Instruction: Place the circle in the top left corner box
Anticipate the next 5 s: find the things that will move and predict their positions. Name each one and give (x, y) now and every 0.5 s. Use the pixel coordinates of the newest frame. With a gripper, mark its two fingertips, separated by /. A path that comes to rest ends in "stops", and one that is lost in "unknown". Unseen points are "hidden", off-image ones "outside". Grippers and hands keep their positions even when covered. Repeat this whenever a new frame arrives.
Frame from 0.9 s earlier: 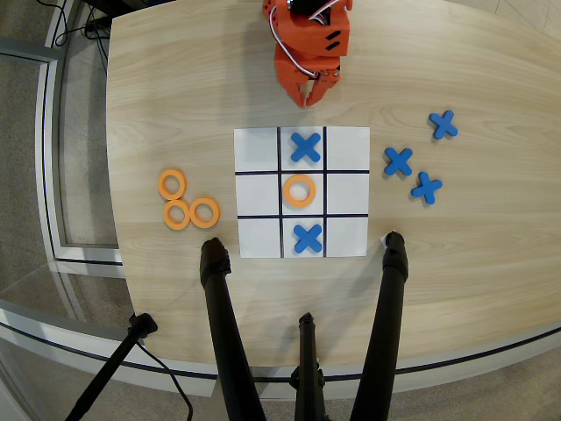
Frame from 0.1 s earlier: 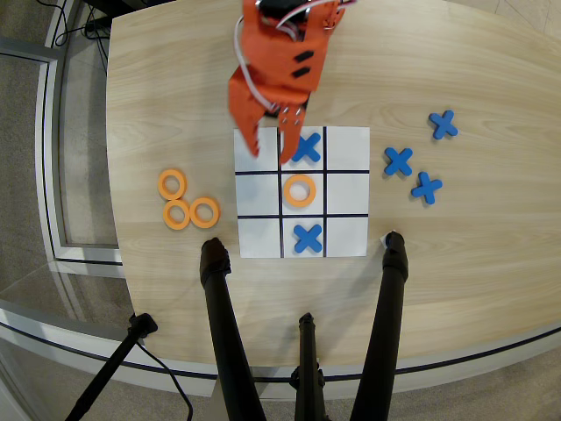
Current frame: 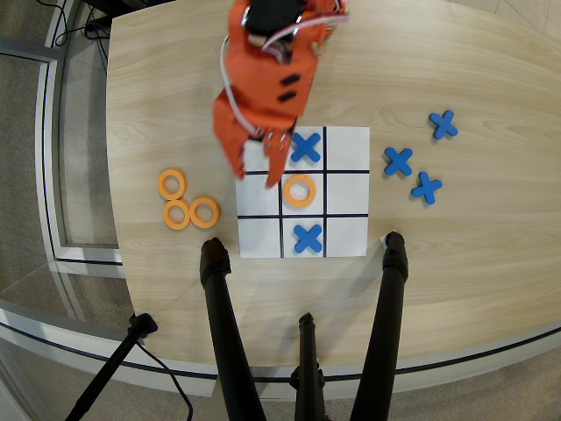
orange ring: (204, 212) (204, 212) (204, 212) (205, 210) hidden hidden hidden hidden (353, 205) (356, 222) (350, 235)
gripper: (246, 179)/(261, 184) (212, 218)/(225, 223) (204, 219)/(216, 225) (213, 212)/(224, 218) (215, 191)/(226, 198) (215, 124)/(221, 130) (209, 112)/(211, 114) (277, 128)/(280, 129) (358, 195)/(361, 195) (366, 223)/(368, 223) (359, 236)/(362, 237)

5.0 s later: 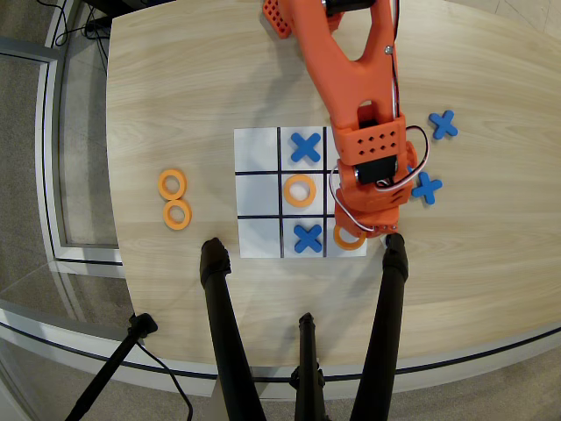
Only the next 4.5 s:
gripper: (359, 236)/(362, 237) (358, 236)/(361, 236) (356, 236)/(359, 237) (355, 238)/(359, 238) (357, 240)/(363, 240) (343, 182)/(351, 182) (303, 120)/(303, 120) (228, 64)/(228, 64) (220, 16)/(220, 16) (219, 17)/(219, 17)

